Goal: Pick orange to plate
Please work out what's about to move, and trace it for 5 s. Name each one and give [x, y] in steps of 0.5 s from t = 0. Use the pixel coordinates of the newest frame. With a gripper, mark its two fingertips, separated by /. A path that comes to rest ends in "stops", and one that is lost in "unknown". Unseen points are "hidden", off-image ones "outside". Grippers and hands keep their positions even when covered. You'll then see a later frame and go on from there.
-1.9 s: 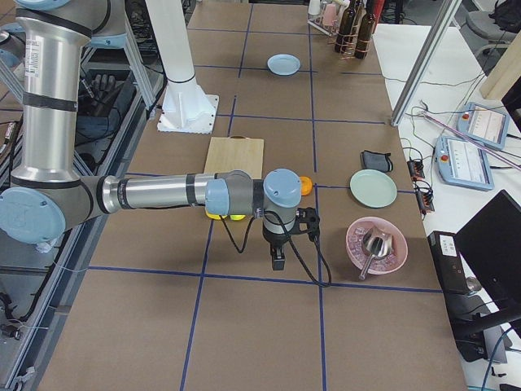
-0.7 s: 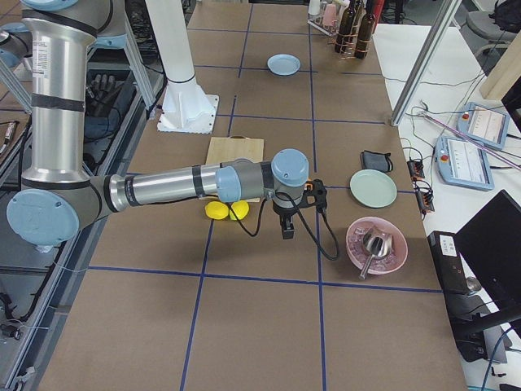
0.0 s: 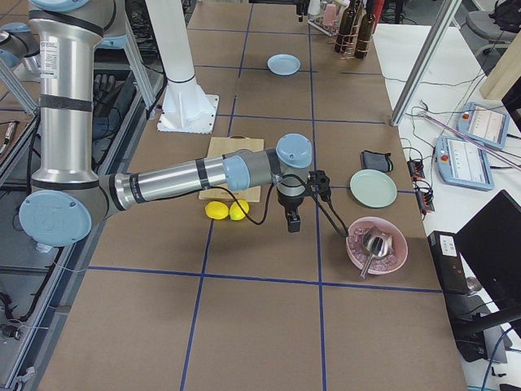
light blue plate: [284, 64] [284, 64] [284, 64] [283, 64] [283, 68] [287, 84] [291, 101] [291, 110] [290, 114] stops
robot's left gripper: [306, 16]/[301, 22] [291, 36]/[289, 41] [284, 49]/[283, 54] [282, 54]/[282, 58] [282, 56]/[282, 56] [288, 60]/[288, 60] [291, 88]/[291, 88] [287, 106]/[287, 106] [289, 101]/[290, 105] [299, 67]/[296, 74] [312, 21]/[305, 29]

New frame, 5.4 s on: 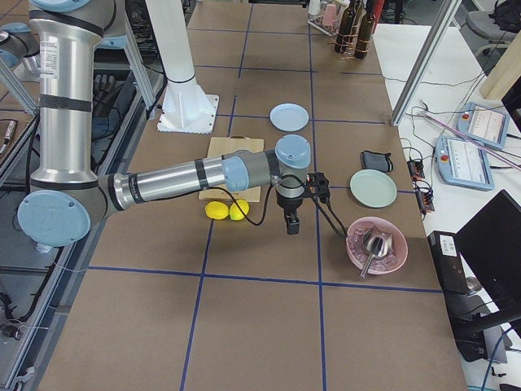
orange: hidden hidden hidden [303, 186] [303, 186] [303, 185] [304, 172] [306, 159] [306, 146] [299, 132] [293, 117]
robot's left gripper: outside/[302, 3] outside stops
robot's right gripper: [285, 207]/[291, 231] [286, 206]/[292, 231] [299, 187]/[304, 209] [306, 161]/[312, 179] [308, 167]/[313, 185] [303, 174]/[307, 191] [299, 179]/[304, 195] [301, 173]/[305, 186] [303, 138]/[305, 151] [298, 113]/[297, 124] [291, 112]/[290, 121]

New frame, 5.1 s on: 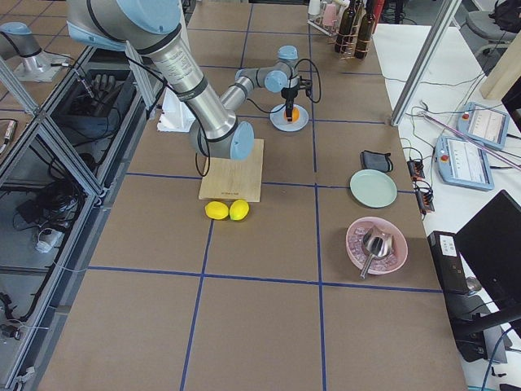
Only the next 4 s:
robot's right gripper: [290, 112]/[289, 122] [290, 113]/[288, 123] [293, 106]/[291, 118] [307, 108]/[307, 122] [321, 146]/[329, 164] [313, 202]/[323, 225] [276, 249]/[280, 277] [269, 252]/[272, 281] [270, 251]/[272, 280]

